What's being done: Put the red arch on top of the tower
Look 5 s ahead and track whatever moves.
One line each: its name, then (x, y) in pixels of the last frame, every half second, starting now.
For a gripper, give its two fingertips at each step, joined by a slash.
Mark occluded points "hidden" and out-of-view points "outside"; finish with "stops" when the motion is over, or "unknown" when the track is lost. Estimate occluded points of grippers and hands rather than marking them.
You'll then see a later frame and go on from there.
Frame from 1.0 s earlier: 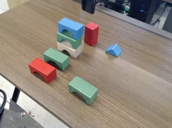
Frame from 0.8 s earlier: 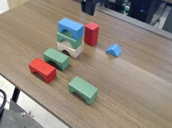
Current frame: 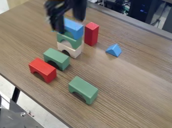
red arch block: (43, 70) (43, 70) (43, 70) (43, 70) (44, 66) (48, 56) (51, 47) (65, 19) (74, 3) (75, 6) (76, 8)
black robot gripper: (61, 33)/(80, 21) (43, 57)/(62, 44) (40, 71)/(57, 57) (37, 76)/(54, 62) (34, 75)/(50, 62) (38, 65)/(51, 54) (42, 56)/(52, 46) (56, 29)/(66, 19) (65, 14)/(75, 4) (66, 16)/(76, 6) (67, 17)/(77, 8)

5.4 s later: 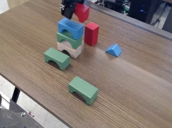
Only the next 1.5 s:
red arch block: (77, 10) (75, 14) (73, 17) (73, 18)
black robot gripper: (68, 18)/(78, 9) (66, 21)/(77, 11) (64, 24)/(75, 14) (62, 24)/(76, 13)

